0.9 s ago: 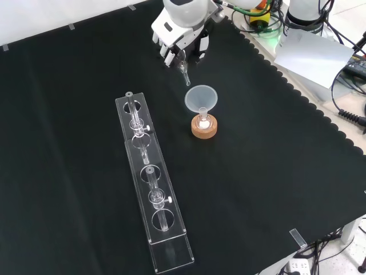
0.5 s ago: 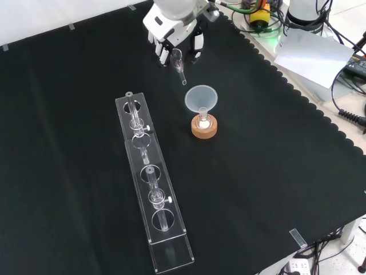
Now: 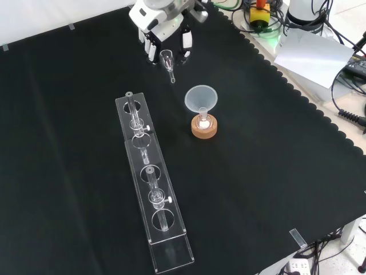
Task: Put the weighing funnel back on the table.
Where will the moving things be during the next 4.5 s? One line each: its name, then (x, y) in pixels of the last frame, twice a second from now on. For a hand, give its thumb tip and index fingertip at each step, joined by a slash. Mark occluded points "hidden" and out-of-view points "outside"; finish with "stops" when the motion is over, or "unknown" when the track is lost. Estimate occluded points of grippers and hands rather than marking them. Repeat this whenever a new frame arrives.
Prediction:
glass weighing funnel: (168, 64) (161, 73) (154, 87) (149, 96) (150, 99) (152, 102) (154, 106) stops
five-fingered robot hand: (183, 62)/(154, 63) (174, 71)/(148, 72) (167, 85)/(141, 86) (162, 95)/(137, 95) (163, 97)/(138, 97) (165, 100)/(141, 100) (167, 105)/(143, 104) (168, 105)/(142, 104) (168, 102)/(138, 100) (168, 99)/(134, 96)

